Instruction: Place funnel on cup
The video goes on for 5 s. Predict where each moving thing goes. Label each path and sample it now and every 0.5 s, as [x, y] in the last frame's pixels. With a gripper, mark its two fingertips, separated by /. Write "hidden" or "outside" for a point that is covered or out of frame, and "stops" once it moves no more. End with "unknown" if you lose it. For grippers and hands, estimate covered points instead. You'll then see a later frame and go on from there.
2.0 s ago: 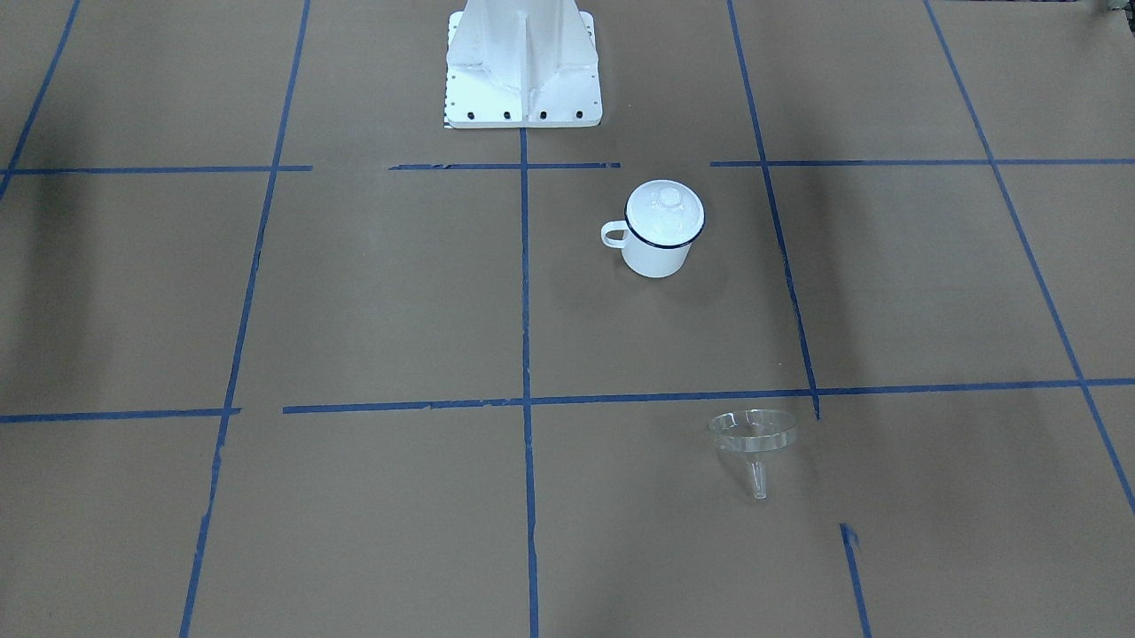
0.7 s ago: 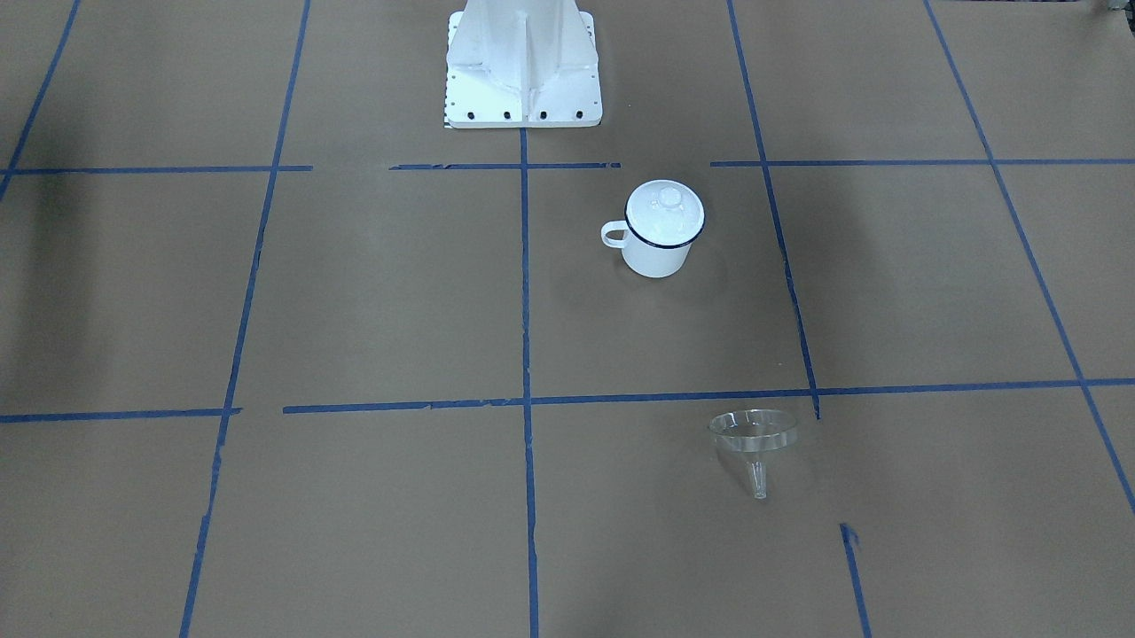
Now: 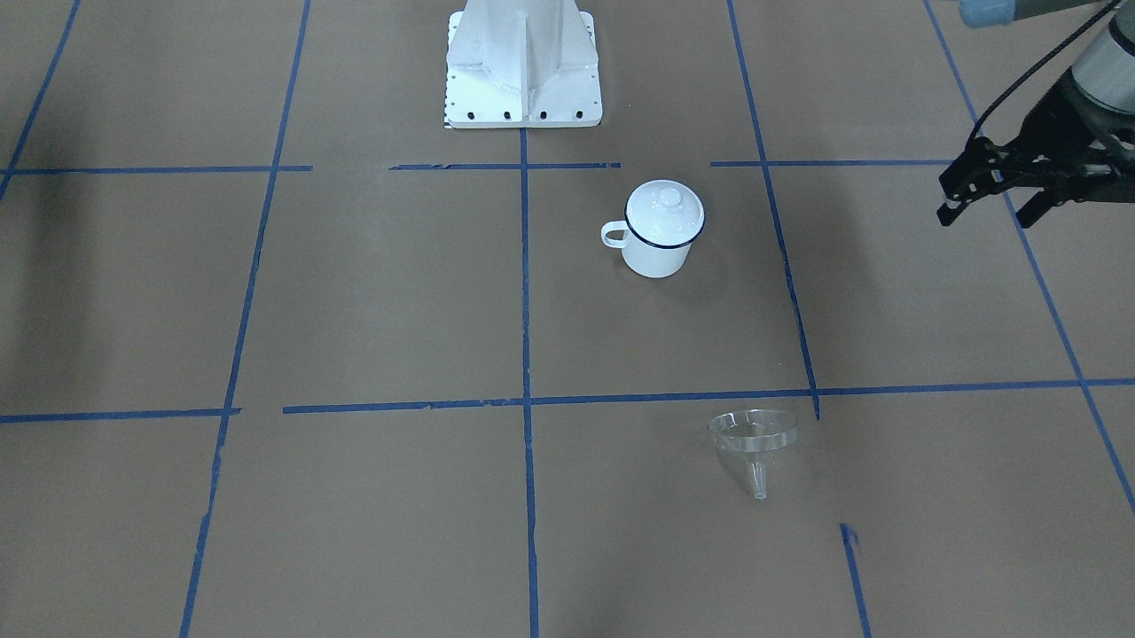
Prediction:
robot's left gripper: [1020, 224]/[946, 222] [887, 192]/[820, 195] [792, 169]/[729, 178] [746, 157]/[685, 171] [717, 166]/[657, 181] [702, 185]/[651, 197] [695, 196]/[656, 205] [690, 198]/[656, 206] [689, 200]/[657, 207] stops

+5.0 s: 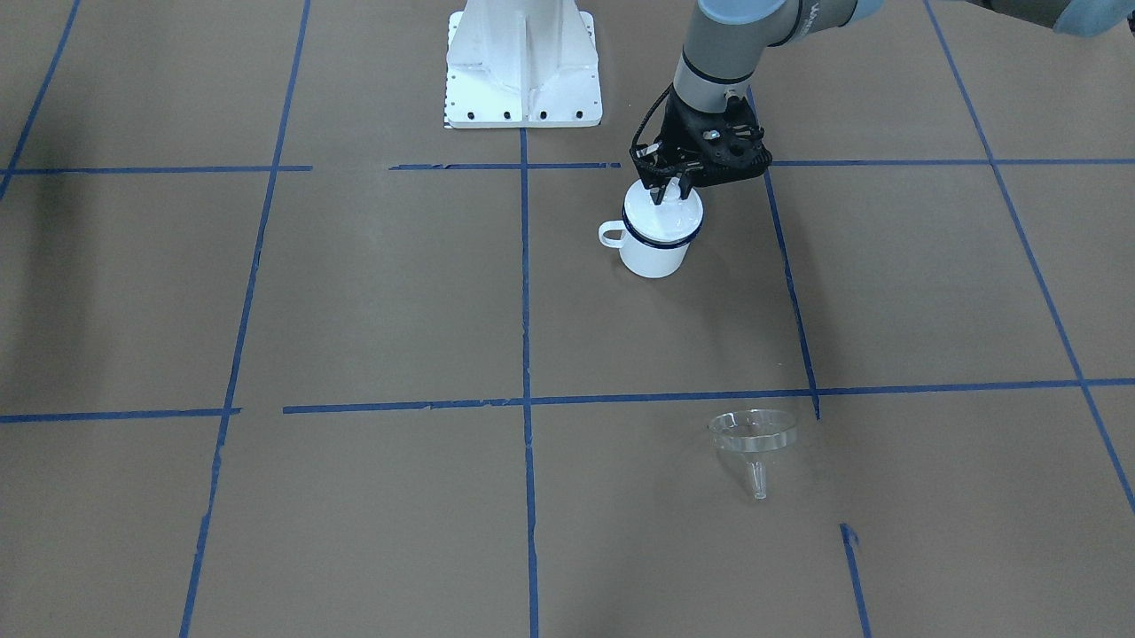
white round lid: [663, 211] [711, 206] [760, 227] [768, 245] [763, 262] [757, 279] stops
robot's left gripper: [682, 198]/[659, 203] [729, 191]/[704, 195] [784, 209]/[759, 212] [789, 254]/[767, 258] [779, 266]/[758, 270] [783, 265]/[743, 271] [819, 276]/[762, 289] [797, 324]/[757, 359] [781, 383]/[767, 432] [777, 417]/[776, 469] [760, 413]/[755, 460]

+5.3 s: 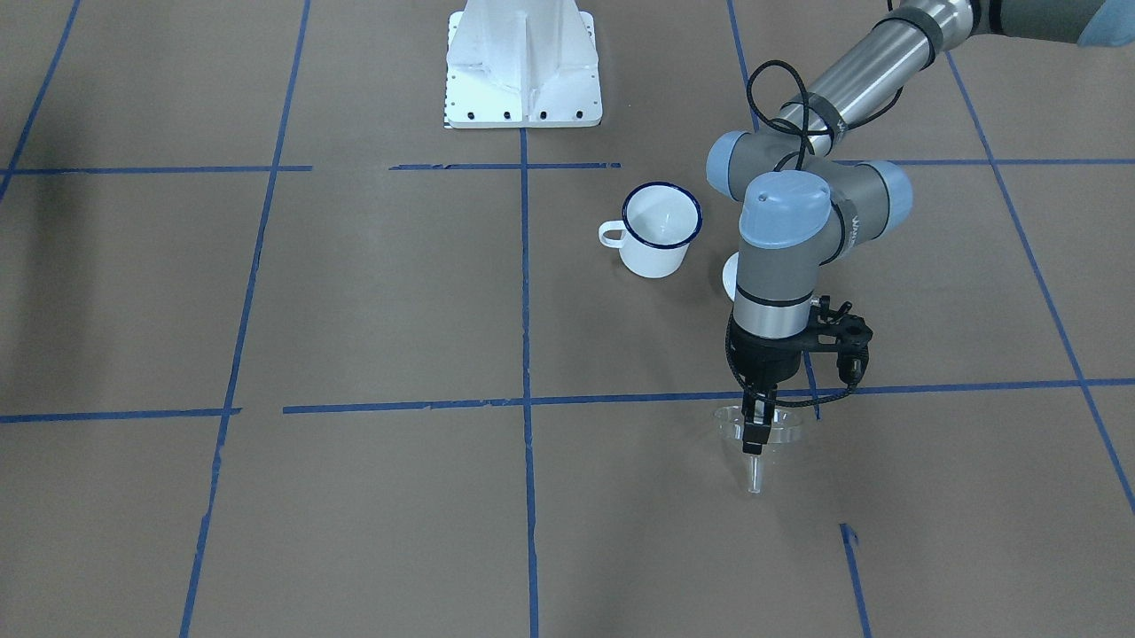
clear funnel: [759, 436] [769, 410] [768, 356] [747, 246] [722, 200] [695, 189] [676, 186] [669, 195] stops
robot's left gripper: [756, 426]/[753, 454] [755, 439]/[755, 445] [766, 371]/[764, 377] [742, 252]/[737, 256] [660, 172]/[654, 175] [652, 172]/[645, 174] [649, 191]/[638, 196] [664, 180]/[618, 199] [729, 191]/[661, 210] [861, 217]/[782, 227] [1075, 274]/[984, 271]

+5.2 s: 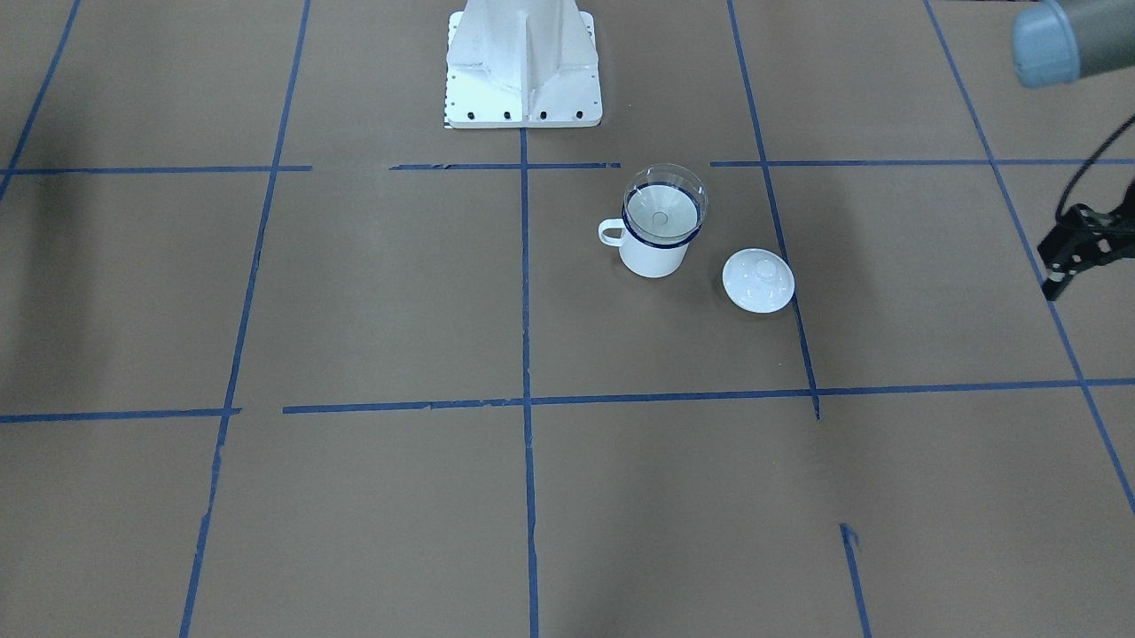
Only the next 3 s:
robot's left gripper: outside/[1050, 295] outside outside outside outside stops

